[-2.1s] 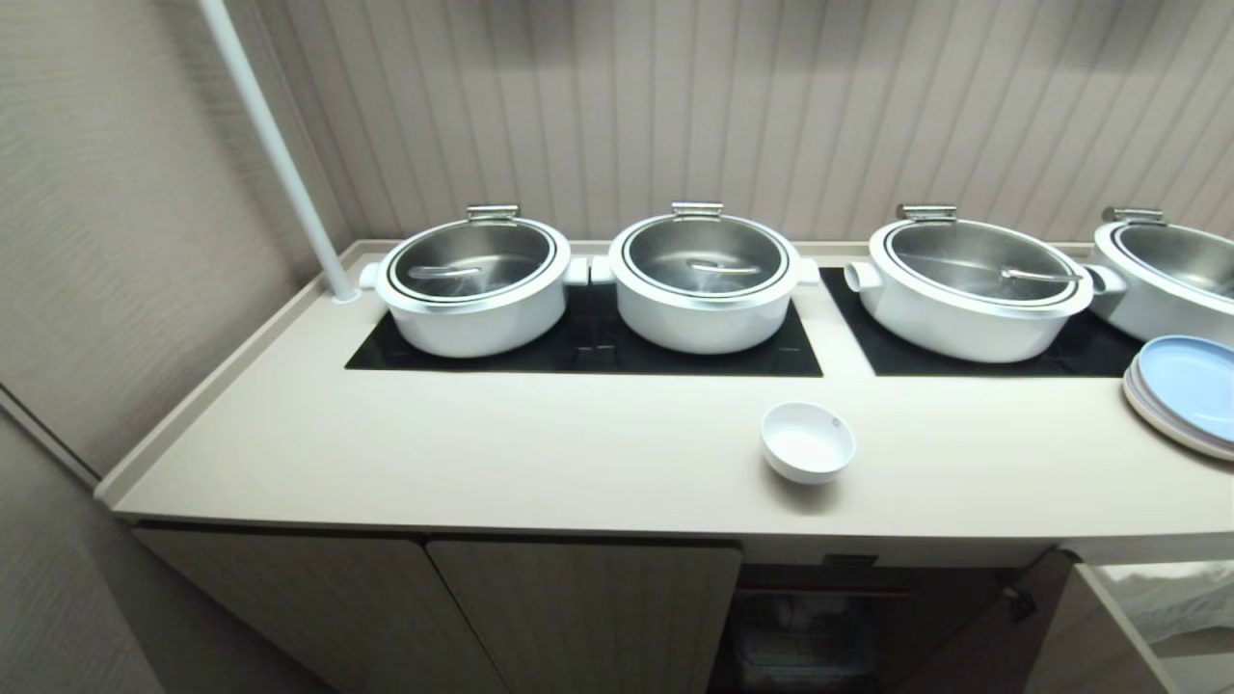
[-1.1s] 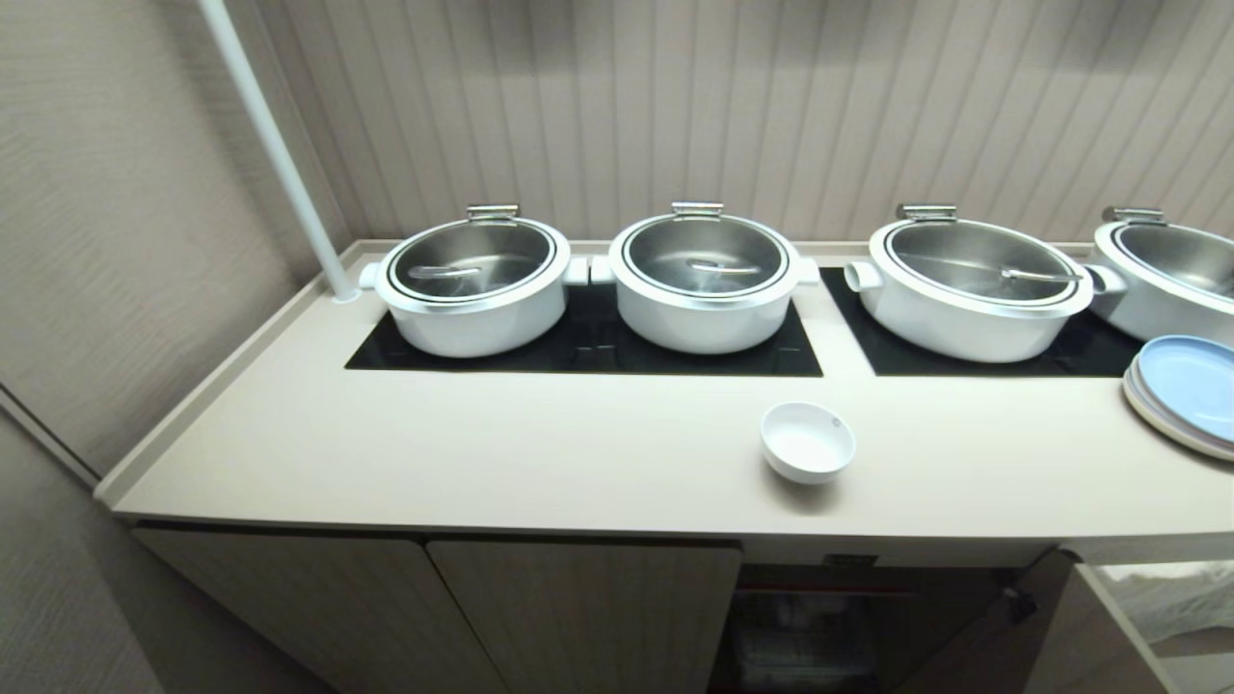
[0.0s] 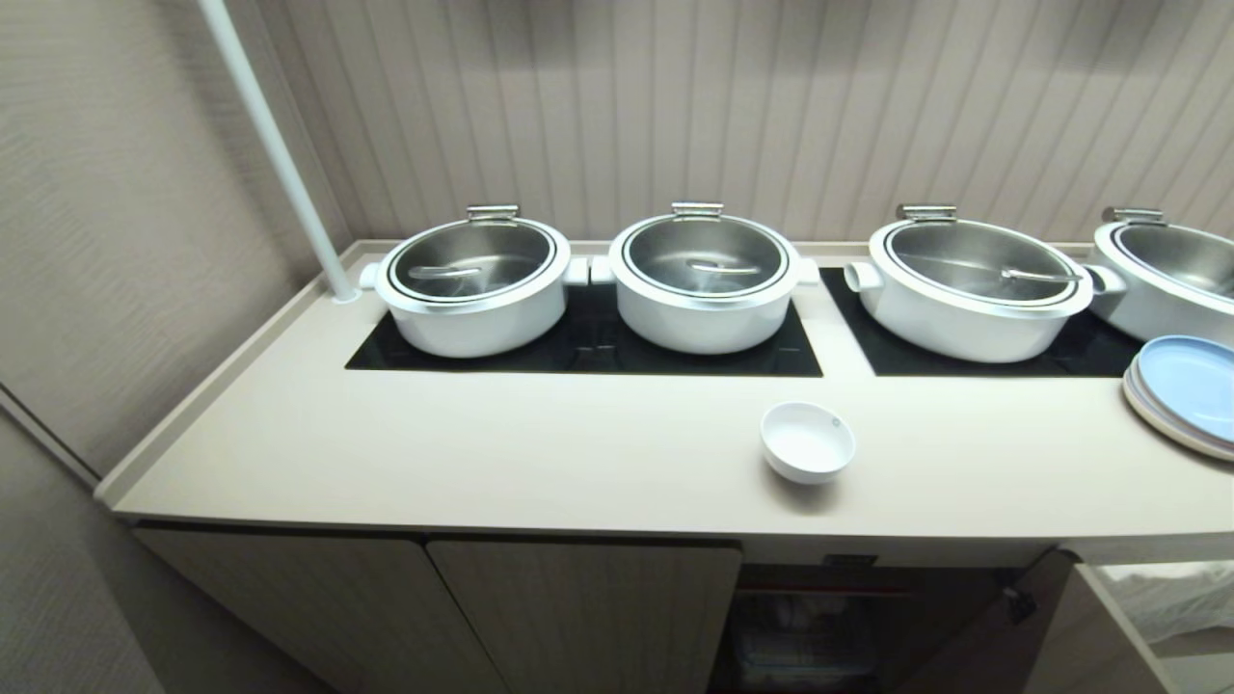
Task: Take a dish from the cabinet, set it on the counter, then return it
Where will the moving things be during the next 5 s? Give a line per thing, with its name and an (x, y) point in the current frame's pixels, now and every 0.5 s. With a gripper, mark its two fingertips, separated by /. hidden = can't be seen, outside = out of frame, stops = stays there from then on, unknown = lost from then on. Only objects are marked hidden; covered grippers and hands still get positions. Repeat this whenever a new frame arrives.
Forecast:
robot's right gripper: outside outside outside outside outside outside (1208, 573)/(1212, 572) (1093, 496)/(1097, 495) (979, 478)/(982, 476) (936, 457)/(939, 456) (906, 451)/(909, 451)

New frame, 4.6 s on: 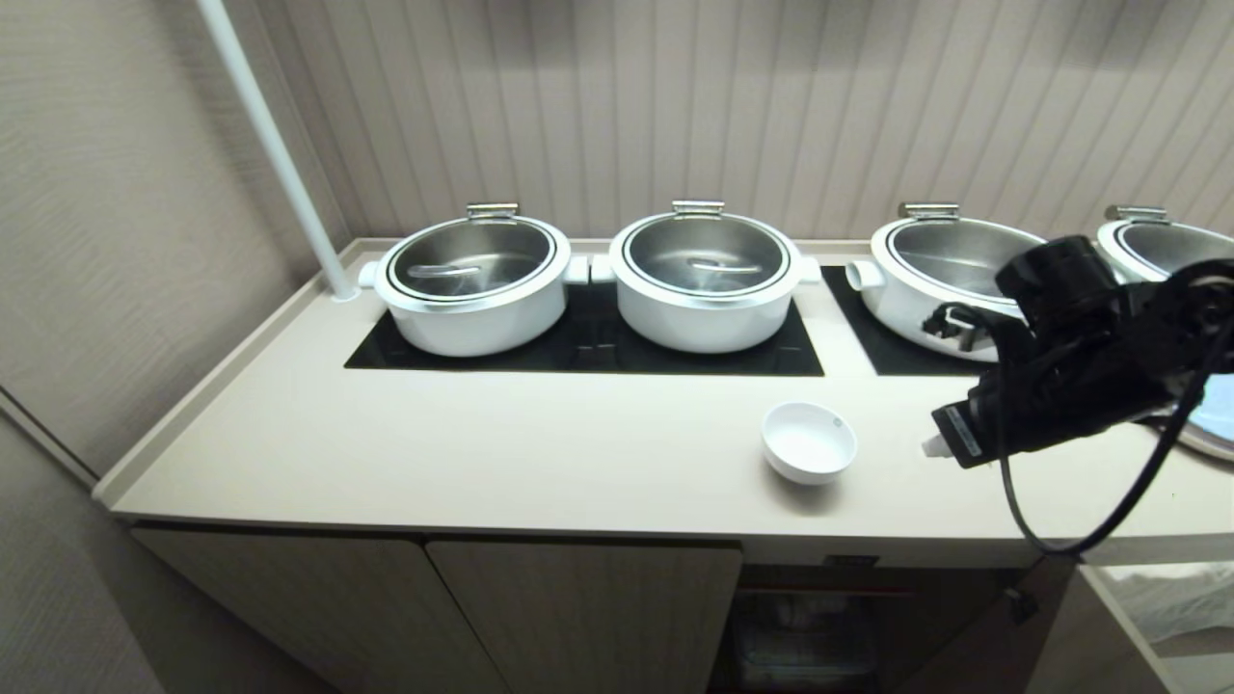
robot's right gripper: (931, 452)/(933, 451) (899, 448)/(902, 448) (883, 437)/(886, 437) (857, 446)/(904, 440) (839, 447)/(903, 439) (822, 454)/(891, 445) (796, 444)/(866, 439) (794, 451)/(864, 446) stops

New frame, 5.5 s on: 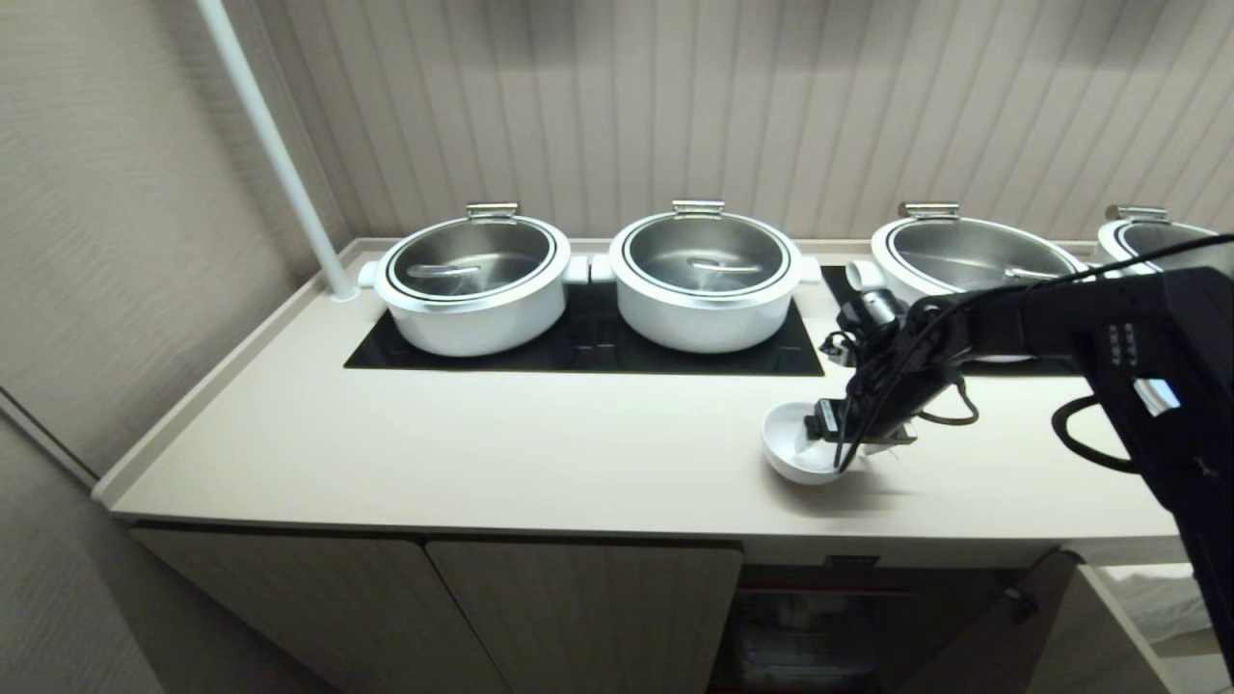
small white bowl: (808, 443) (808, 443) (799, 442) (802, 442) (806, 443) (826, 442) (851, 492) (881, 546) (920, 619) (961, 689) hidden
robot's right gripper: (799, 451)/(869, 450) (814, 452)/(853, 451) (829, 450)/(837, 450) (829, 450)/(837, 450) (838, 447)/(846, 448) (856, 449)/(864, 450) (884, 498)/(893, 499) (913, 551)/(923, 552) (951, 622)/(961, 622) outside outside

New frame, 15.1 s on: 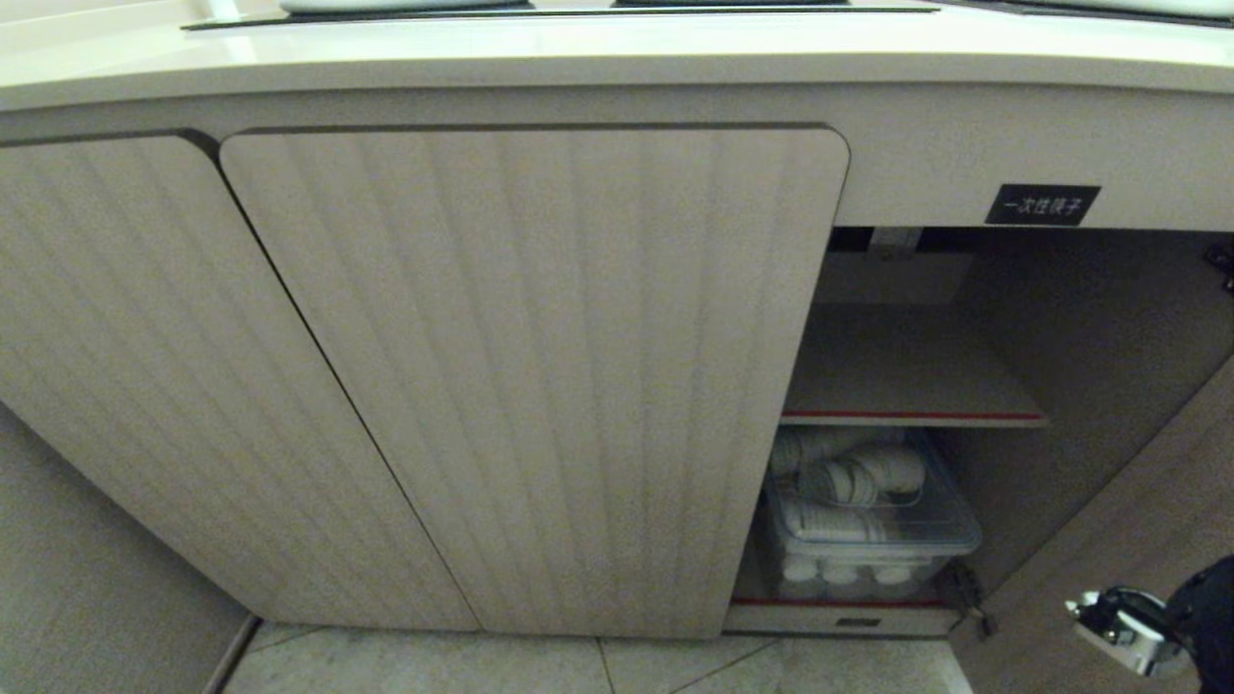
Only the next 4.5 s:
small white bowl: hidden hidden hidden hidden (990, 692) (974, 692) (957, 691) (934, 645) (909, 583) (911, 542)
robot's right gripper: outside outside outside outside outside outside outside (989, 671)/(1002, 676) (945, 607)/(957, 614) (950, 573)/(962, 580)

